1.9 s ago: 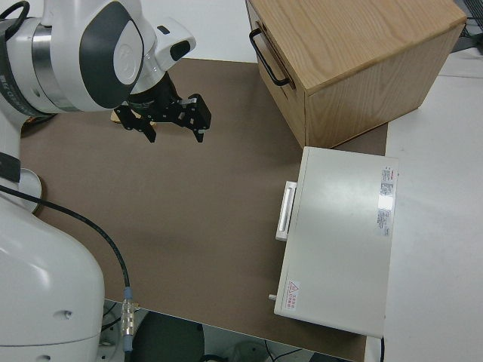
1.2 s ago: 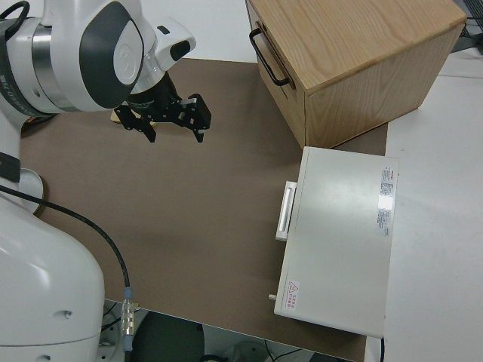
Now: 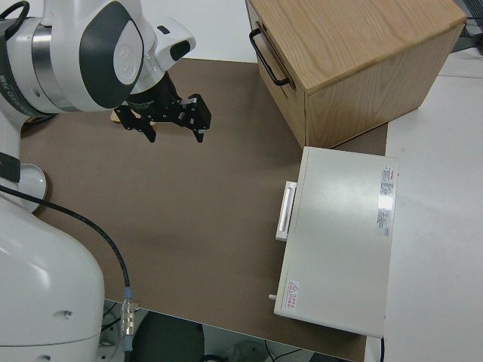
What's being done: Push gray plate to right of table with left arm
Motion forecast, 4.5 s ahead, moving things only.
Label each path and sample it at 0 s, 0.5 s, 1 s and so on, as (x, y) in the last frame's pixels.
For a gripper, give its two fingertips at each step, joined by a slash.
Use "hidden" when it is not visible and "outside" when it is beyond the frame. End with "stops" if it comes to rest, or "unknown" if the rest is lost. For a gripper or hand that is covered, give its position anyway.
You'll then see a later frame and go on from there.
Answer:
gray plate: (19, 191) (49, 189) (80, 188) (110, 188) (136, 193) (140, 196) (143, 198) stops
left gripper: outside outside outside (86, 199)/(89, 196) (106, 204)/(110, 201) (71, 188)/(88, 185) (36, 172)/(65, 170) outside outside outside

